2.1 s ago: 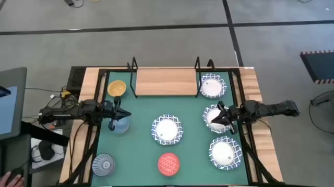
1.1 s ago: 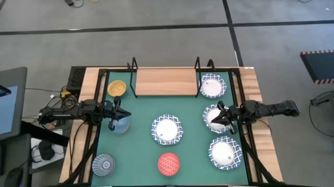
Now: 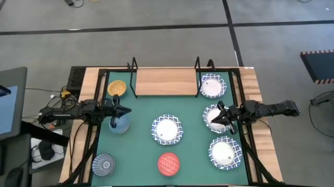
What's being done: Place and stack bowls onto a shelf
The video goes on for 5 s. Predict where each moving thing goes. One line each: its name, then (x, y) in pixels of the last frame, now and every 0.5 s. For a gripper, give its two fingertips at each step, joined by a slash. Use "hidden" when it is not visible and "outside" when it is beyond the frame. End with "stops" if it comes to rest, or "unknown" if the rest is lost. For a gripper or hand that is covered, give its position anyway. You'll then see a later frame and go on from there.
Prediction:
blue-rimmed white plate: (212, 86) (212, 86) (212, 86) (212, 86) (212, 86) (212, 86) (213, 86) (215, 86) (215, 85) (216, 81) (206, 73)
robot's left gripper: (131, 110)/(131, 110) (126, 93)/(126, 93) (126, 93)/(126, 93) (129, 96)/(130, 96) (129, 94)/(130, 96) (128, 87)/(130, 89) (135, 86)/(137, 88) (141, 84)/(143, 87) (149, 83)/(150, 85) (154, 80)/(155, 82) (155, 79)/(156, 81)
robot's right gripper: (212, 122)/(212, 122) (212, 122)/(212, 121) (213, 120)/(213, 119) (215, 114)/(214, 113) (212, 93)/(212, 93) (216, 91)/(219, 91) (217, 89)/(221, 90) (221, 91)/(227, 93) (225, 90)/(226, 90) (228, 85)/(228, 85) (230, 71)/(230, 71)

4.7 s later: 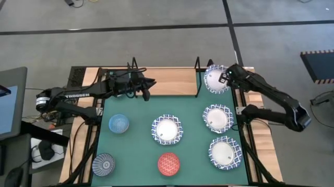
blue-rimmed white plate: (217, 79) (199, 69) (182, 64) (176, 77) (180, 79) (185, 79) stops
robot's left gripper: (155, 80)/(156, 81) (155, 79)/(156, 81) (155, 79)/(156, 80) (154, 82)/(155, 83) (151, 79)/(153, 80) (151, 79)/(153, 81) (151, 81)/(152, 83) (152, 82)/(153, 85) (153, 85)/(154, 88) (153, 87)/(154, 89) (155, 86)/(157, 88)
robot's right gripper: (229, 82)/(229, 82) (224, 59)/(224, 59) (190, 61)/(190, 61) (184, 68)/(184, 68) (188, 69)/(189, 68) (188, 68)/(192, 65) (199, 84)/(203, 81) (218, 104)/(222, 102) (225, 108)/(230, 106) (226, 109)/(228, 108) (221, 107)/(221, 107)

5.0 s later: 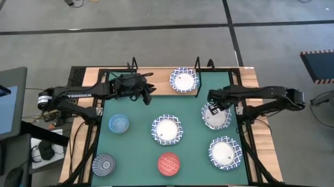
blue-rimmed white plate: (167, 129) (167, 129) (167, 129) (167, 129) (167, 129) (168, 128) (171, 130) (173, 131) (173, 129) (174, 120) (178, 101)
blue-rimmed white plate: (216, 115) (216, 115) (214, 116) (211, 118) stops
robot's left gripper: (155, 86)/(157, 88) (162, 88)/(163, 91) (161, 87)/(162, 89) (161, 90)/(162, 93) (163, 107)/(164, 110) (163, 117)/(163, 120) (164, 118)/(164, 119) (165, 113)/(167, 118) (165, 119)/(165, 121) (170, 108)/(170, 108) (175, 96)/(175, 96)
robot's right gripper: (221, 107)/(221, 107) (206, 123)/(210, 120) (205, 127)/(209, 124) (197, 120)/(199, 118) (209, 113)/(212, 112) (208, 110)/(211, 108) (208, 110)/(211, 109) (207, 111)/(210, 109) (203, 110)/(206, 109) (190, 111)/(193, 108) (187, 100)/(190, 95)

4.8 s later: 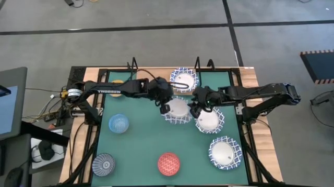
blue-rimmed white plate: (177, 110) (180, 89) (184, 69) (183, 74) (185, 78) (185, 79) (185, 81) (185, 83) (185, 84) (185, 82) (185, 77)
robot's left gripper: (173, 98)/(173, 99) (175, 92)/(175, 92) (167, 63)/(169, 68) (161, 65)/(164, 70) (159, 64)/(162, 69) (159, 62)/(162, 66) (163, 72)/(165, 76) (161, 76)/(164, 80) (161, 75)/(164, 79) (160, 74)/(162, 78) (157, 73)/(160, 77)
robot's right gripper: (187, 105)/(191, 100) (187, 96)/(188, 94) (191, 62)/(192, 62) (187, 63)/(187, 63) (186, 68)/(186, 67) (186, 60)/(187, 59) (177, 65)/(177, 64) (179, 63)/(179, 62) (181, 71)/(181, 71) (177, 86)/(177, 86) (177, 80)/(178, 80)

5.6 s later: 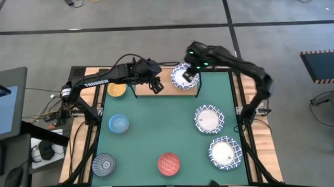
blue-rimmed white plate: (209, 119) (209, 119) (206, 117) (203, 116) (195, 111) (184, 103) (181, 97) (179, 80) (176, 65) (180, 71) (184, 76)
robot's left gripper: (157, 73)/(160, 77) (162, 83)/(163, 88) (165, 95)/(165, 99) (159, 101)/(159, 105) (173, 94)/(174, 98) (176, 88)/(177, 91) (172, 92)/(172, 92) (168, 70)/(168, 70) (167, 63)/(167, 63) (173, 66)/(175, 66) (171, 65)/(175, 66)
robot's right gripper: (186, 73)/(187, 71) (207, 95)/(211, 93) (218, 112)/(223, 110) (217, 112)/(218, 112) (202, 100)/(202, 100) (191, 91)/(192, 91) (188, 90)/(189, 89) (197, 86)/(201, 83) (206, 87)/(210, 84) (209, 87)/(213, 84) (209, 86)/(214, 84)

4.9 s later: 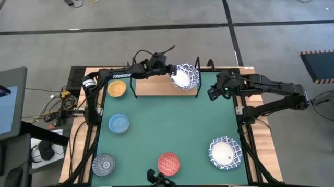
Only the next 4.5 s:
blue-rimmed white plate: (225, 153) (225, 153) (225, 153) (225, 153) (225, 153) (225, 153) (206, 144) (189, 116) (182, 100) (179, 94)
robot's left gripper: (170, 67)/(174, 67) (180, 70)/(182, 72) (174, 78)/(175, 80) (173, 79)/(174, 81) (166, 74)/(166, 77) (161, 81)/(162, 84) (161, 82)/(162, 84) (161, 86)/(162, 88) (167, 86)/(168, 89) (168, 84)/(169, 85)
robot's right gripper: (210, 87)/(215, 84) (209, 86)/(213, 84) (208, 89)/(212, 87) (215, 116)/(218, 112) (221, 139)/(223, 133) (222, 141)/(224, 136) (213, 137)/(213, 136) (197, 106)/(198, 106) (194, 93)/(195, 93) (191, 89)/(192, 89)

